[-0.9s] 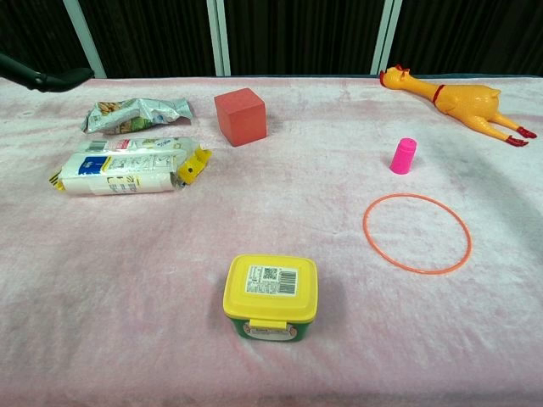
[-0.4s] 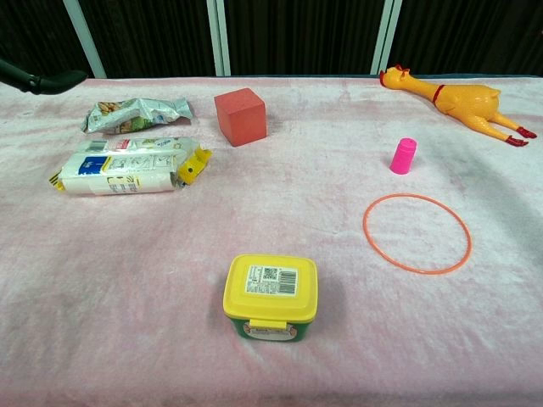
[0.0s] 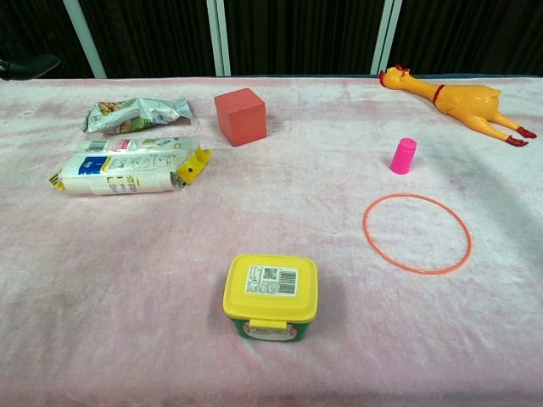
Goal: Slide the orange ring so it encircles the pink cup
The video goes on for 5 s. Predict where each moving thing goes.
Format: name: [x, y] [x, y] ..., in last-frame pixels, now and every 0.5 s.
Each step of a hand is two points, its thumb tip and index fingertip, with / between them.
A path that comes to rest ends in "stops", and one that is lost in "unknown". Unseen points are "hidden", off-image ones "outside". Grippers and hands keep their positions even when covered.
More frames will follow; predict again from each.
orange ring: [417, 233] [417, 233] [417, 233] [417, 233] [417, 233] [416, 233] [414, 233] [412, 233] [410, 233] [408, 233] [413, 221]
right robot hand: outside outside outside [495, 290]/[467, 251] [464, 275]/[450, 255] [456, 272]/[446, 256] [451, 274]/[446, 261] [446, 274]/[445, 263] [443, 272]/[443, 265] [443, 271]/[443, 265] [449, 257]/[449, 252]

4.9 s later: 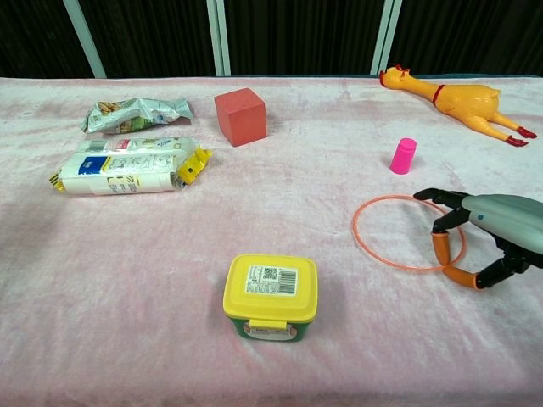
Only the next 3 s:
orange ring: [409, 232] [432, 174] [451, 121] [434, 117] [424, 156] [422, 169] [422, 169]
right robot hand: [445, 269]/[445, 264] [466, 212]/[466, 206] [483, 157]/[483, 151] [460, 146]/[460, 140] [451, 175]/[447, 170] [454, 188]/[440, 175] [512, 165]/[484, 116]

